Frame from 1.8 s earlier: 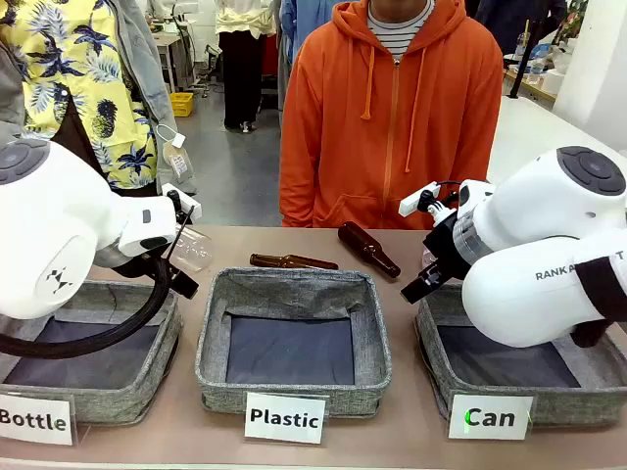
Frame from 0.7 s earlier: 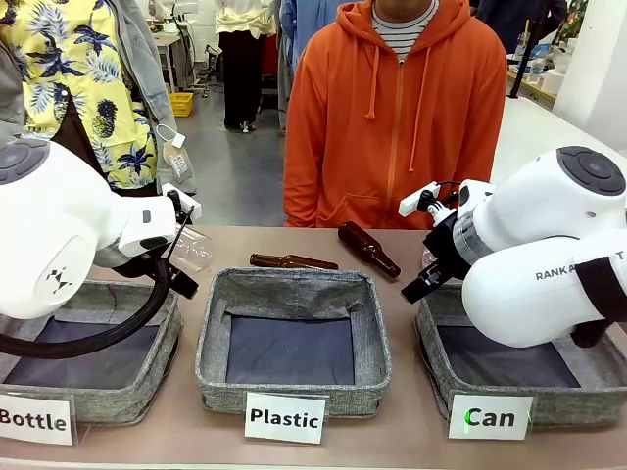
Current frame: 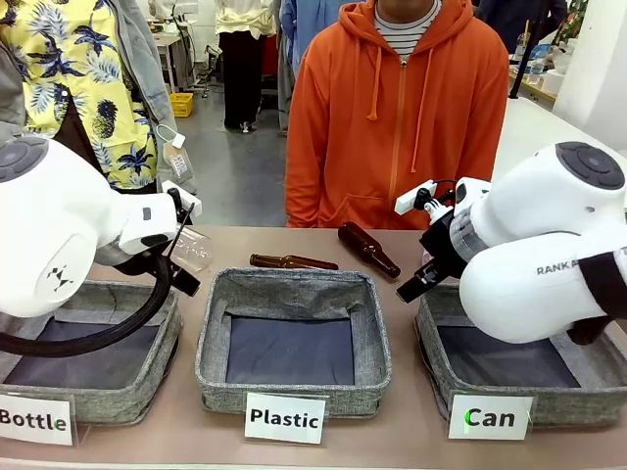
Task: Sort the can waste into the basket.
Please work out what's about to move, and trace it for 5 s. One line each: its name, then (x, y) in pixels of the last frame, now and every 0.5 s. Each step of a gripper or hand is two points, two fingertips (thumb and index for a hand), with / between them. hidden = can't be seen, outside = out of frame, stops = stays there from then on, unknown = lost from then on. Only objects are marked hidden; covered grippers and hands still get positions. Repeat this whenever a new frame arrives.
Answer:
brown glass bottle: (297, 264) (297, 264) (297, 264) (297, 264) (297, 264) (297, 264) (297, 264) (280, 221) (192, 235) (154, 290) (133, 352)
hand on the left: outside outside outside (340, 177)/(340, 185) (326, 200)/(322, 208) (314, 246)/(302, 257) (300, 255)/(296, 267) (279, 210)/(269, 227) (210, 234)/(171, 236) (174, 283)/(131, 282) (150, 333)/(111, 333)
robot's left gripper: (193, 294)/(159, 271) (190, 239)/(160, 235) outside outside outside/(8, 251) outside/(6, 254) outside/(6, 255) outside/(6, 255) outside/(6, 255) outside/(6, 255) outside
robot's right gripper: (433, 272)/(400, 296) (445, 252)/(411, 249) (596, 220)/(609, 171) outside outside outside/(625, 213) outside/(609, 220) outside outside outside/(580, 240) (609, 244)/(569, 249)

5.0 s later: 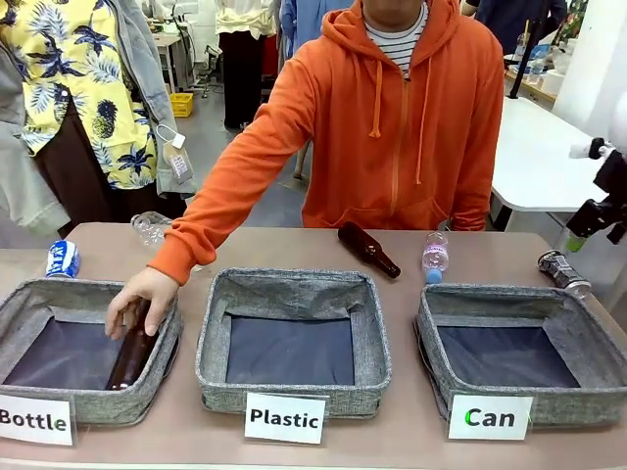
brown glass bottle: (133, 352) (109, 358) (104, 358) (102, 357) (112, 357) stops
crushed black can: (564, 273) (564, 273) (564, 273) (564, 273) (564, 273) (564, 273) (564, 273) (564, 273) (564, 273) (566, 273) (578, 270)
hand on the left: (150, 333)/(111, 333) (163, 295)/(137, 303) (247, 243)/(234, 250) (315, 207)/(311, 214) (315, 227)/(308, 236) outside outside outside outside (379, 234)/(371, 252) (376, 234)/(371, 256)
robot's left gripper: outside outside outside outside/(15, 290) outside/(7, 286) stops
robot's right gripper: (609, 244)/(569, 249) (593, 244)/(555, 246) (592, 244)/(552, 244) (592, 248)/(552, 246) (588, 254)/(549, 251) (595, 254)/(555, 250) (595, 258)/(555, 255) (583, 272)/(544, 268) (569, 287)/(545, 283) (567, 286)/(546, 284) (560, 291)/(558, 290)

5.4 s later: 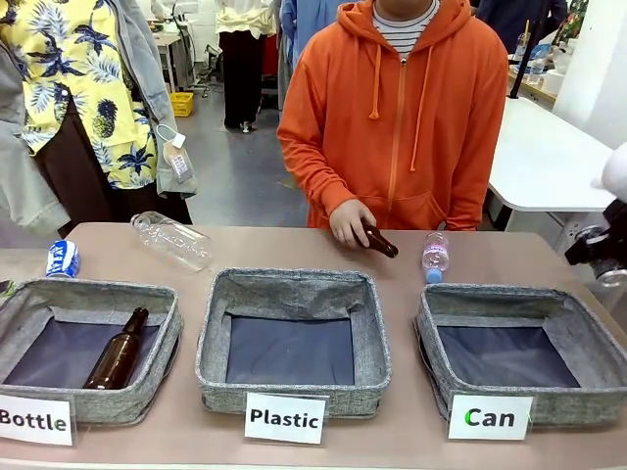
brown glass bottle: (365, 233) (313, 188) (188, 221) (102, 301) (103, 321) (104, 338) stops
crushed black can: (602, 257) (619, 204) (575, 250) (574, 274) (572, 280) (562, 293) (523, 340) (513, 351) stops
hand on the left: (375, 224)/(367, 246) (326, 180)/(307, 194) (211, 230)/(169, 231) (132, 305)/(81, 300) (128, 309)/(84, 307) (143, 293)/(108, 296) (237, 202)/(219, 209) (318, 193)/(315, 199) outside outside outside
robot's left gripper: outside/(7, 287) outside/(7, 286) outside/(7, 286) outside outside outside outside outside/(15, 323) outside/(9, 334) stops
robot's right gripper: (580, 276)/(580, 276) (603, 247)/(603, 247) (560, 291)/(560, 291) (561, 307)/(561, 307) (556, 312)/(556, 312) (548, 290)/(559, 319) (541, 276)/(547, 307) (542, 269)/(537, 292) (553, 286)/(545, 288) (557, 263)/(560, 214) (545, 260)/(548, 206)

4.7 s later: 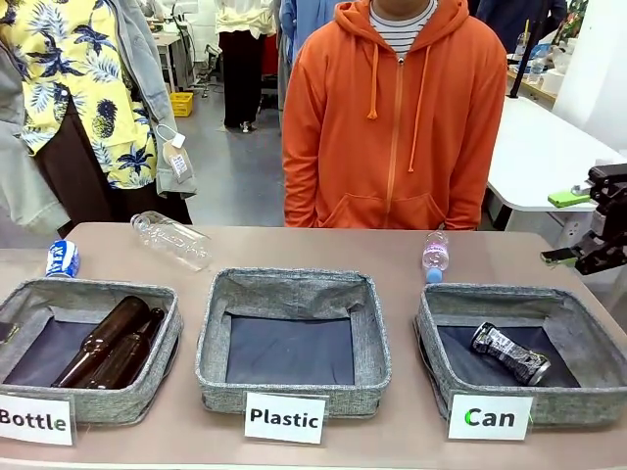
small plastic bottle with pink label and blue cap: (435, 258) (435, 258) (435, 258) (435, 258) (436, 251) (425, 240) (370, 255) (303, 313) (258, 338) (254, 342) (252, 342)
hand on the right: outside outside (426, 196)/(429, 203) (417, 254)/(436, 258) (420, 249)/(440, 253) (409, 238)/(432, 238) (356, 248)/(378, 258) (302, 278)/(315, 310) (319, 271)/(330, 301) (409, 238)/(413, 248) (447, 229)/(452, 236)
robot's left gripper: outside/(9, 335) outside/(9, 335) outside/(9, 335) (35, 210)/(15, 241) (28, 212)/outside (31, 222)/outside (48, 234)/outside (75, 244)/(26, 261) (75, 254)/(28, 268) (84, 266)/(38, 277) (99, 269)/(55, 279)

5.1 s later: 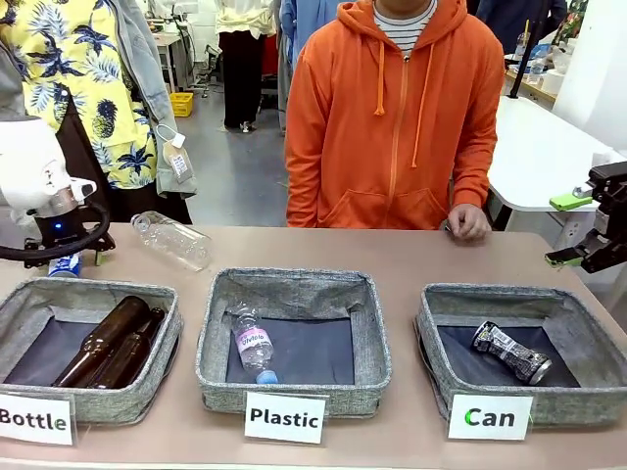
large clear plastic bottle: (173, 241) (173, 241) (173, 241) (173, 241) (173, 241) (173, 241) (173, 241) (173, 240) (187, 218) (239, 210) (288, 268)
blue and white can: (65, 260) (66, 260) (69, 260) (68, 258) (19, 242) (1, 233) hidden (23, 168) (114, 179) hidden (1, 153)
hand on the left: outside outside outside outside (313, 228)/(307, 237) (337, 152)/(332, 163) (246, 206)/(208, 218) (198, 227)/(160, 242) (206, 211)/(172, 226) (256, 209)/(211, 221) (293, 255)/(288, 279)
robot's left gripper: (99, 269)/(55, 279) (93, 273)/(61, 280) (85, 277)/(73, 279) (77, 274)/(70, 276) (44, 246)/(36, 248) (7, 259)/(2, 258) (1, 266)/outside (53, 202)/(50, 198) (179, 193)/(179, 184) (47, 188)/(46, 181) (2, 182)/outside
robot's right gripper: (547, 260)/(550, 207) (547, 260)/(550, 207) (547, 260)/(550, 207) (547, 261)/(550, 207) (548, 260)/(551, 207) (548, 260)/(551, 207) (548, 260)/(551, 207) (567, 242)/(573, 186) (598, 237)/(604, 178) stops

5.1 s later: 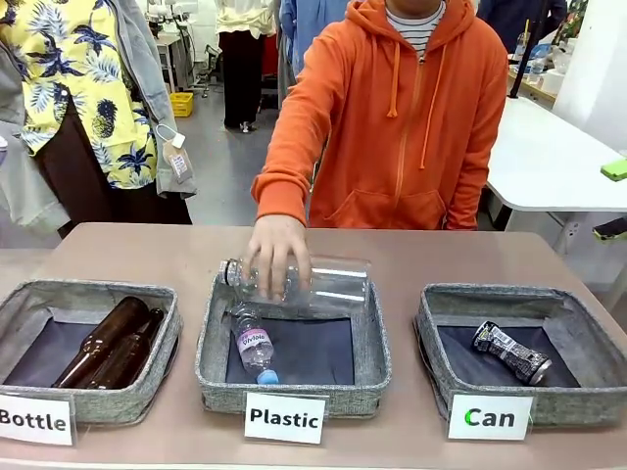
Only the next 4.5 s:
small plastic bottle with pink label and blue cap: (252, 342) (242, 349) stops
large clear plastic bottle: (298, 282) (295, 336) (292, 343) stops
blue and white can: (1, 153) (27, 165) (89, 174) (71, 179) (227, 180) (434, 222) (508, 285) (504, 291) (510, 304) (508, 368)
hand on the left: (300, 266)/(305, 294) (327, 266)/(311, 283) (333, 208)/(324, 220) (338, 190)/(335, 199) (318, 224)/(312, 233) outside outside outside outside outside
robot's left gripper: (14, 182)/(11, 176) (71, 181)/(70, 173) (145, 195)/(144, 186) (101, 191)/(100, 183) (264, 189)/(264, 180) (486, 248)/(485, 240) (530, 322)/(529, 314) (523, 327)/(521, 316) (528, 334)/(524, 304) (533, 327)/(527, 285)
robot's right gripper: (596, 235)/(603, 176) (596, 235)/(603, 176) (596, 235)/(603, 176) (596, 236)/(603, 177) outside outside outside outside stops

